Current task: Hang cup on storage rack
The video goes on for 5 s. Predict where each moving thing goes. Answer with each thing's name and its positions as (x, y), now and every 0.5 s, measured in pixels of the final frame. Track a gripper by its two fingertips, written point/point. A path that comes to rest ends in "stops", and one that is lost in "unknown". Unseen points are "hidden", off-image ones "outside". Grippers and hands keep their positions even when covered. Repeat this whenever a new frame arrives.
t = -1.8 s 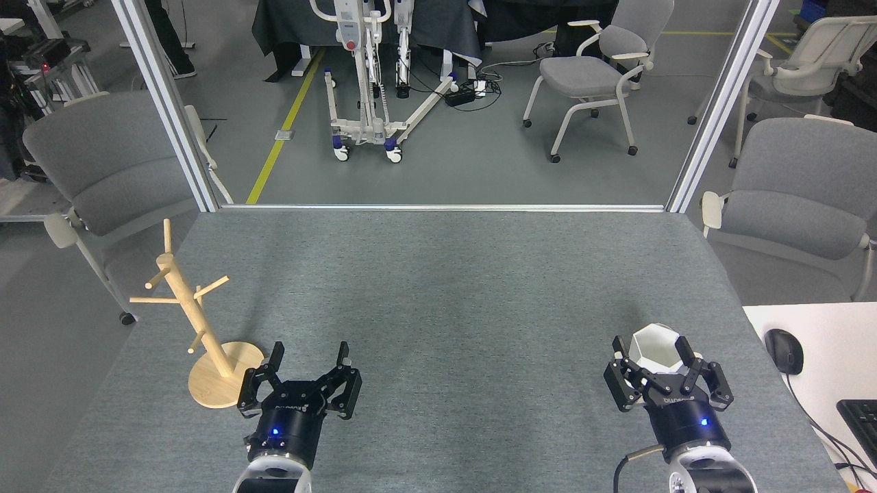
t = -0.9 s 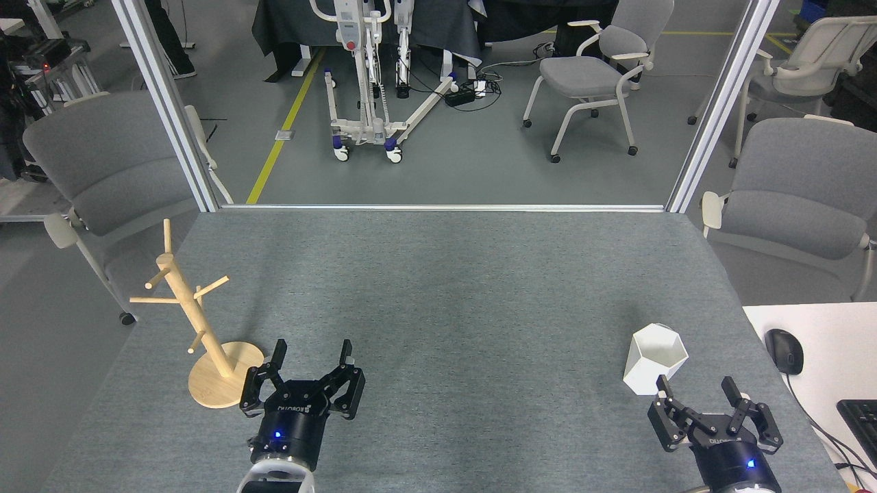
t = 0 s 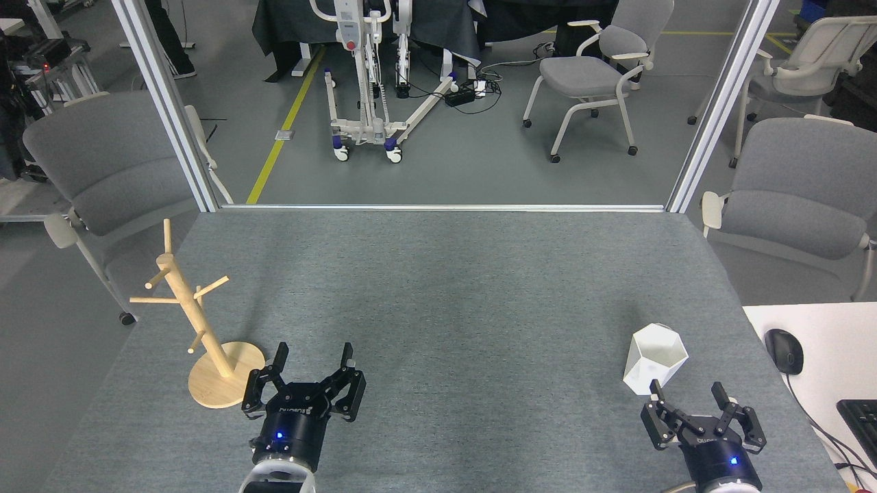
white hexagonal cup: (655, 359) (655, 359) (655, 359) (655, 359) (655, 359) (655, 359) (655, 359) (655, 359) (654, 358) (658, 341) (672, 292)
robot's left gripper: (278, 341)/(337, 339) (281, 341)/(340, 339) (284, 342)/(342, 340) (285, 346)/(343, 344) (287, 348)/(344, 346) (288, 351)/(345, 349) (289, 353)/(346, 351) (290, 351)/(347, 349) (291, 350)/(347, 349) (291, 349)/(347, 348) (301, 337)/(358, 341)
robot's right gripper: (712, 387)/(655, 387) (701, 372)/(646, 371) (694, 368)/(640, 367) (688, 362)/(634, 362) (687, 358)/(634, 358) (687, 353)/(635, 351) (686, 349)/(634, 347) (680, 346)/(629, 345) (674, 343)/(631, 342) (664, 337)/(636, 337) (688, 267)/(658, 267)

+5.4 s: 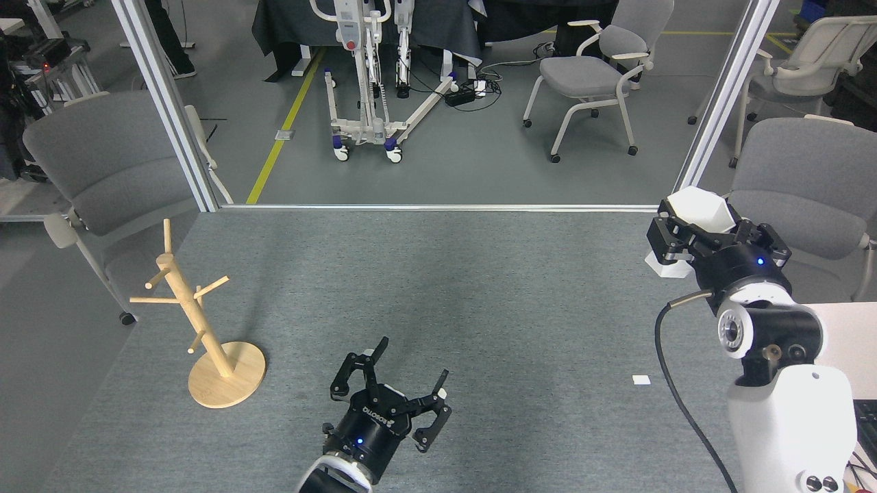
white hexagonal cup: (688, 231) (618, 222) (574, 242) (537, 269) (519, 281) (520, 284) (514, 291) (490, 319) (425, 361) (271, 389) (133, 392)
robot's left gripper: (384, 334)/(439, 362) (475, 285)/(526, 328) (495, 257)/(544, 301) (508, 269)/(556, 311) (512, 271)/(549, 300) (529, 284)/(529, 284) (523, 291)/(523, 291) (516, 326)/(516, 326) (447, 372)/(447, 372) (288, 381)/(288, 381) (121, 397)/(121, 397)
robot's right gripper: (707, 207)/(674, 206) (639, 190)/(606, 186) (592, 221)/(560, 219) (548, 250)/(517, 250) (528, 262)/(500, 261) (536, 267)/(496, 263) (539, 271)/(472, 266) (530, 237)/(458, 237) (600, 205)/(530, 200) (713, 279)/(650, 278) (722, 352)/(661, 351)

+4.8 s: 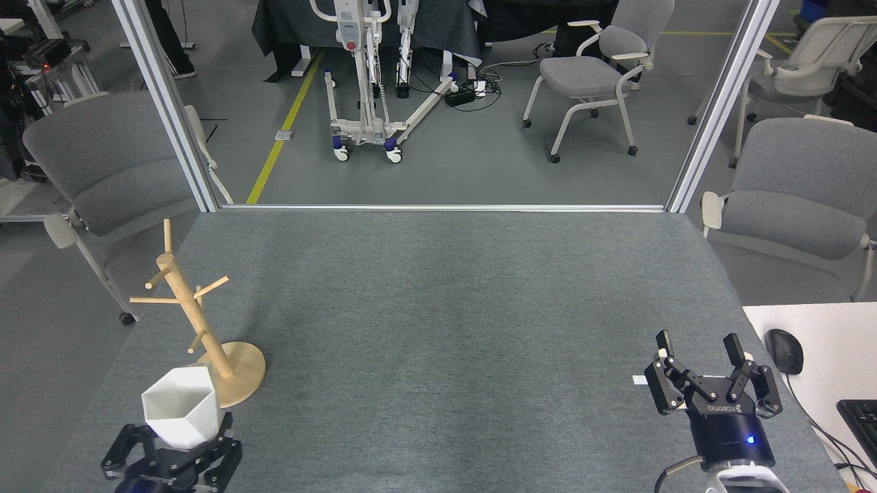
white hexagonal cup: (182, 407) (78, 375) (63, 340) (91, 325) (113, 320) (146, 319) (161, 328) (133, 354) (126, 350) (148, 342) (159, 338)
wooden peg rack: (201, 329) (201, 329) (201, 329) (201, 329) (201, 329) (201, 329) (198, 330) (178, 338) (176, 335) (193, 331) (200, 329)
robot's left gripper: (195, 399)/(195, 399) (77, 374)/(77, 374) (70, 333)/(70, 333) (96, 323)/(96, 323) (118, 316)/(118, 316) (151, 315)/(153, 315) (123, 319)/(190, 324) (99, 353)/(167, 352) (87, 347)/(156, 342) (81, 330)/(151, 325) (63, 388)/(131, 382)
robot's right gripper: (724, 339)/(663, 339) (719, 360)/(658, 357) (718, 352)/(658, 349) (716, 349)/(656, 345) (712, 346)/(653, 342) (710, 346)/(650, 342) (700, 347)/(641, 343) (694, 340)/(635, 336) (694, 333)/(635, 329) stops

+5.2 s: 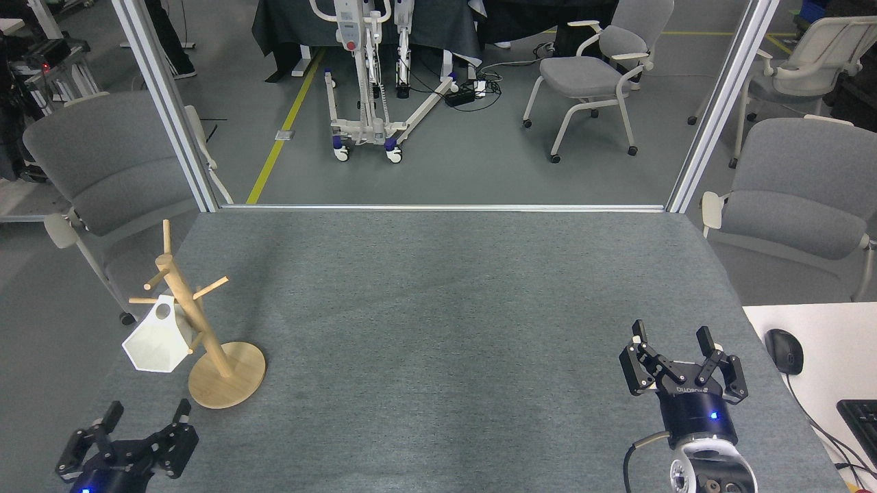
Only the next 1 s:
robot's left gripper: (113, 399)/(175, 396) (289, 344)/(344, 346) (302, 324)/(360, 323)

